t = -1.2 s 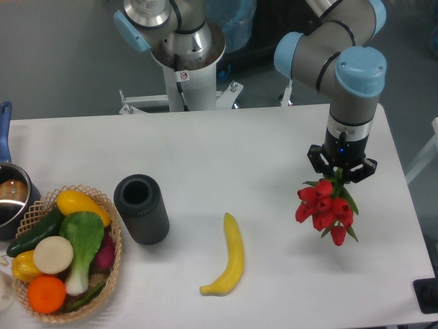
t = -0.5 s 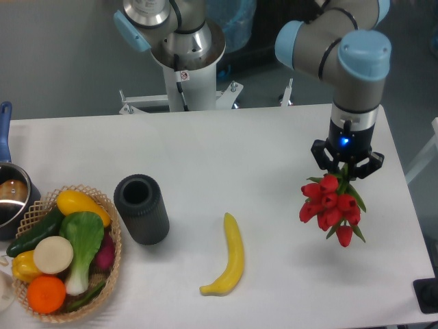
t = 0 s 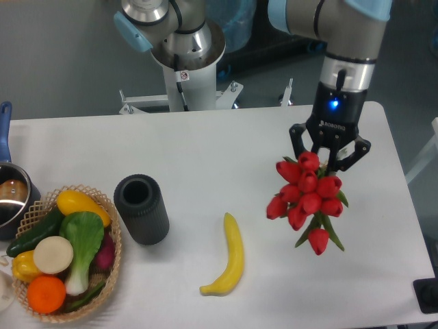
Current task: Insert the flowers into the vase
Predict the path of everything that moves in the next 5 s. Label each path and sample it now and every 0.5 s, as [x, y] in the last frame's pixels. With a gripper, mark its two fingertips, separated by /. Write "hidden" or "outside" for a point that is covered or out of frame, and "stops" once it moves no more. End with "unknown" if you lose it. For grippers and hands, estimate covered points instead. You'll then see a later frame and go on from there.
red tulip bouquet: [309, 198] [276, 165] [209, 138] [152, 129] [126, 136] [119, 150] [116, 169] [113, 184] [115, 188] [122, 186] [122, 186]
gripper: [320, 185]/[314, 183] [286, 173]/[274, 168] [207, 159]/[197, 150] [157, 147]/[148, 135] [132, 151]/[122, 138] [126, 164]/[117, 149] [131, 179]/[121, 165] [127, 195]/[117, 181] [128, 199]/[117, 182] [148, 200]/[122, 165] [175, 192]/[145, 160]

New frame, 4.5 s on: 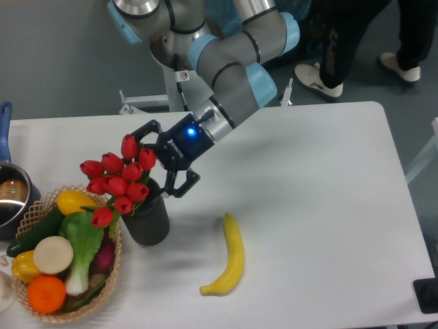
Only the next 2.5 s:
gripper: [148, 200]/[122, 165] [175, 192]/[145, 160] [217, 180]/[182, 155] [292, 186]/[252, 170] [347, 176]/[307, 165] [376, 166]/[337, 155]

